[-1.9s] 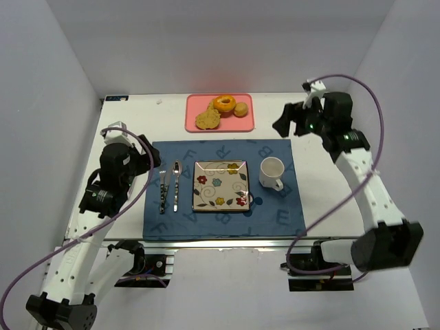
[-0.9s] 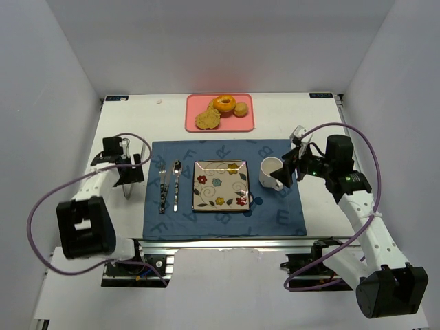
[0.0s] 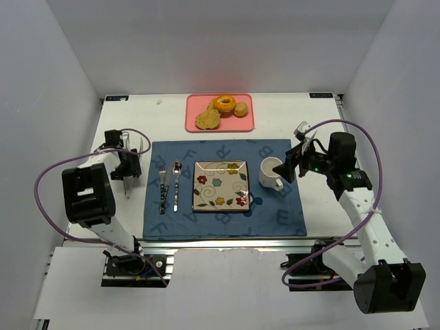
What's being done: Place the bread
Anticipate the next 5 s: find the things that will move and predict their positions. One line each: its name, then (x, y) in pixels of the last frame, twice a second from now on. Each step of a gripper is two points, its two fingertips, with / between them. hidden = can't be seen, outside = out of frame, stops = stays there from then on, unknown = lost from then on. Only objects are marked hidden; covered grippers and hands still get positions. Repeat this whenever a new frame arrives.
metal tongs: (131, 167) (141, 152) (172, 123) (191, 106) (191, 113) (184, 121) (181, 129) (182, 130) (182, 134) (185, 177) (184, 186)
large bread slice: (208, 120) (208, 120) (208, 120) (208, 120) (208, 120) (208, 120) (209, 120) (214, 119) (219, 115) (225, 161) (223, 178)
robot's left gripper: (122, 178)/(137, 175) (131, 165)/(131, 165) (167, 127)/(174, 126) (183, 112)/(191, 111) (183, 120)/(192, 120) (178, 131)/(186, 130) (176, 137)/(182, 135) (180, 138)/(182, 138) (180, 136)/(181, 135) (182, 183)/(184, 183) (180, 193)/(183, 192)

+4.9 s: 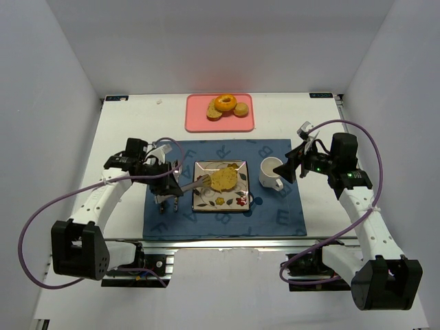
metal tongs: (184, 188) (184, 171) (189, 125) (191, 123) (194, 123) (191, 118) (181, 114) (187, 167) (190, 188) (185, 177) (137, 155)
oval bread slice: (214, 109) (214, 109) (214, 109) (214, 110) (214, 110) (211, 103) (204, 92) (219, 148) (225, 177) (226, 182) (226, 182)
orange bagel: (225, 102) (225, 102) (225, 102) (225, 103) (225, 103) (226, 104) (232, 107) (232, 110) stops
robot's left gripper: (181, 194)/(183, 194) (177, 179)/(184, 177) (186, 132)/(191, 129) (190, 122)/(195, 119) (192, 128)/(197, 126) (193, 125)/(194, 125) (182, 119)/(183, 118) (189, 180)/(190, 179) (187, 197)/(191, 196) (182, 187)/(188, 186) (146, 160)/(149, 159)

